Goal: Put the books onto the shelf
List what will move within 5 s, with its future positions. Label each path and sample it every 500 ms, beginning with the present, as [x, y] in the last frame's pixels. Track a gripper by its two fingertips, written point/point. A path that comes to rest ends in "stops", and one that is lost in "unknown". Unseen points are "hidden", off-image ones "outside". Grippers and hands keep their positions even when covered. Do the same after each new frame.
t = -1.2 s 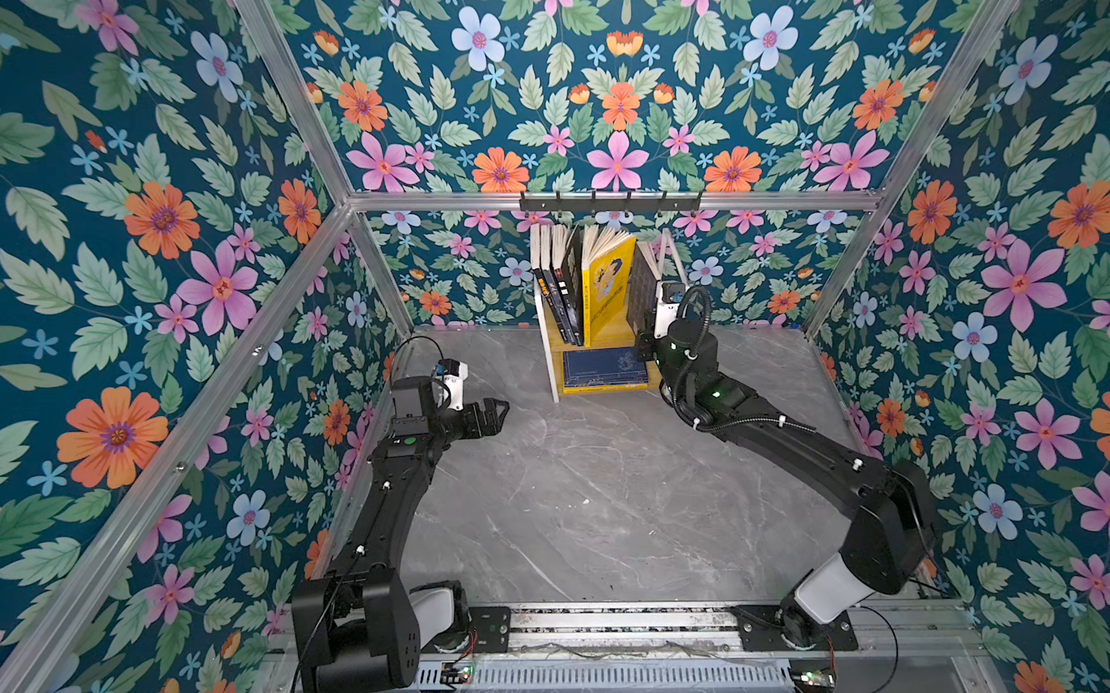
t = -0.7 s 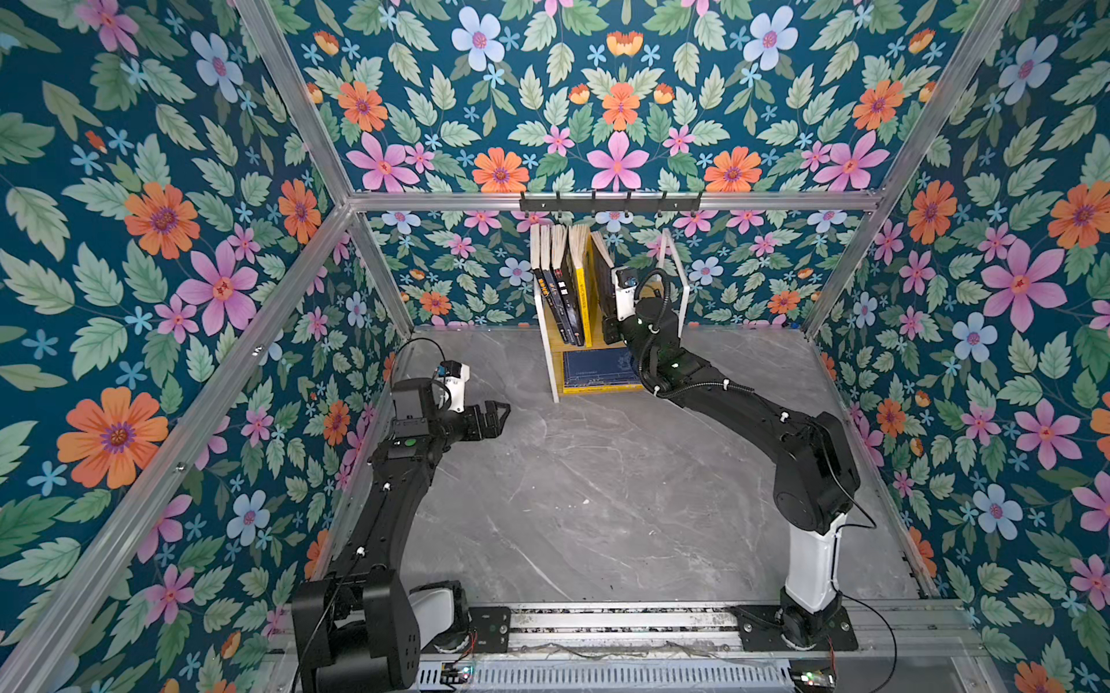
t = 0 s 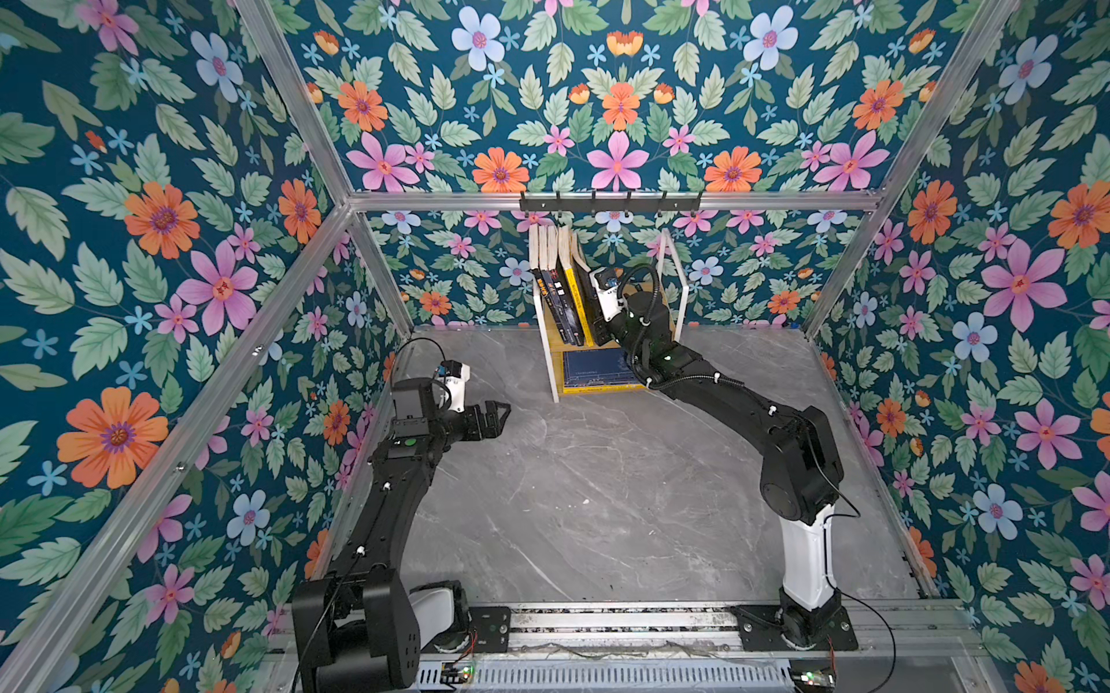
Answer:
robot's right gripper: [589, 300]/[592, 299] [588, 310]/[591, 308] [587, 317]/[592, 313] [604, 337]/[614, 328] [599, 349]/[612, 337] [597, 342]/[606, 332] [602, 346]/[611, 337] [608, 334]/[610, 334] [605, 323]/[606, 323] [598, 319]/[599, 319] [619, 323]/[623, 322]

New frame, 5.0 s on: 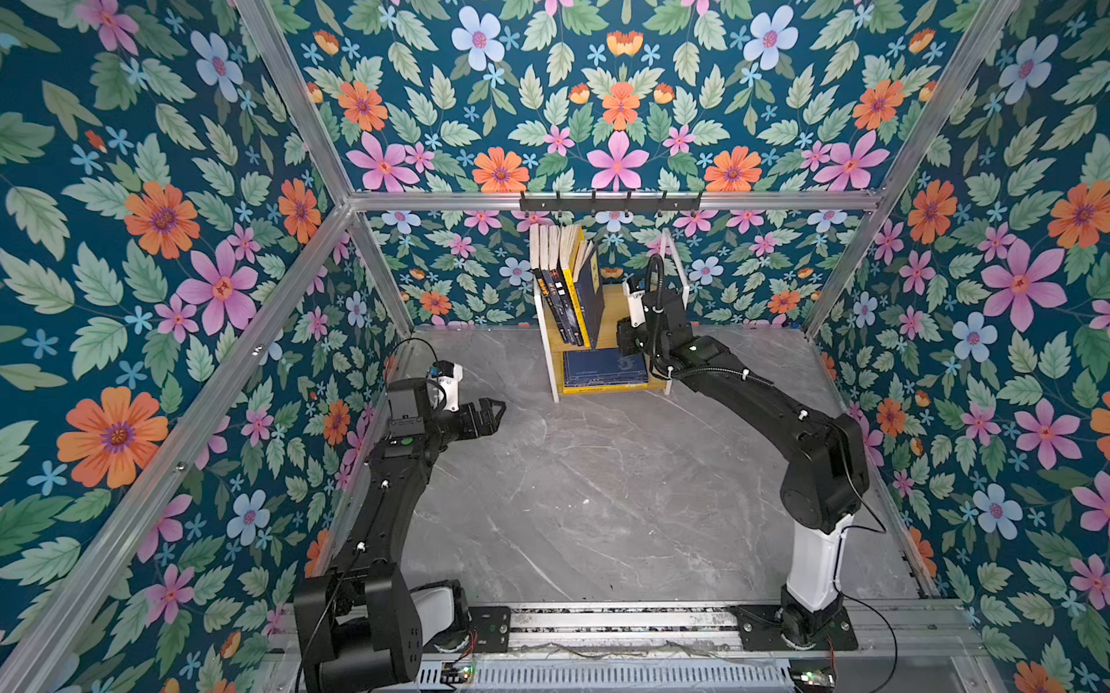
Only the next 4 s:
robot's left gripper: [469, 410]/[504, 406] [466, 411]/[502, 407] [463, 404]/[500, 402] [466, 407]/[504, 412] [465, 430]/[503, 436] [451, 423]/[492, 425] [442, 418]/[483, 416] stops
robot's right gripper: [619, 323]/[623, 322] [645, 348]/[662, 343] [682, 398]/[726, 391] [726, 434]/[772, 435] [744, 451]/[790, 456] [744, 436]/[787, 442] [732, 431]/[773, 433] [741, 423]/[781, 428] [740, 423]/[780, 428]

